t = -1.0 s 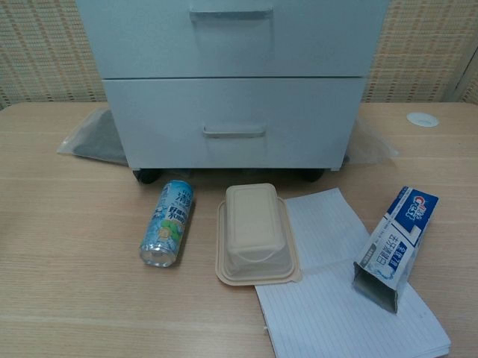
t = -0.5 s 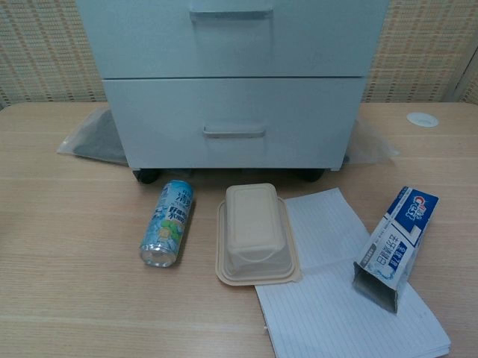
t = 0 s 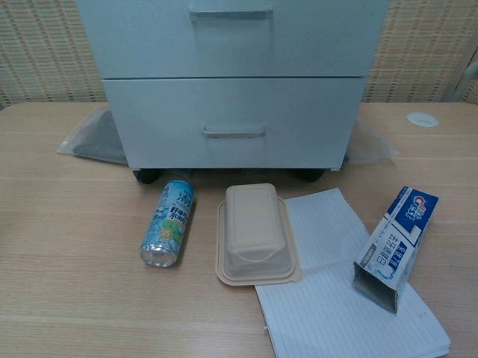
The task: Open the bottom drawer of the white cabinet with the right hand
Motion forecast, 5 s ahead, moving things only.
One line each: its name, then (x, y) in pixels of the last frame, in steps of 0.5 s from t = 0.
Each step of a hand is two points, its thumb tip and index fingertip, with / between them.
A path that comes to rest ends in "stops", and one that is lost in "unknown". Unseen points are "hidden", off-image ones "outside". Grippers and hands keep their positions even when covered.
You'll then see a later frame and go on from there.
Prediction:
white cabinet drawer with handle: (235, 123) (235, 123) (235, 123) (235, 123) (235, 123) (235, 129) (234, 138) (234, 143) (233, 153) (232, 163) (232, 165)
right robot hand: (477, 122)/(467, 75) (382, 130)/(335, 91) (311, 142)/(268, 107) (288, 151)/(251, 119) (286, 160)/(250, 131) (281, 174)/(245, 141) (274, 192)/(234, 159) (280, 205)/(233, 169) (280, 224)/(229, 187) (282, 247)/(225, 207) (306, 226)/(232, 183)

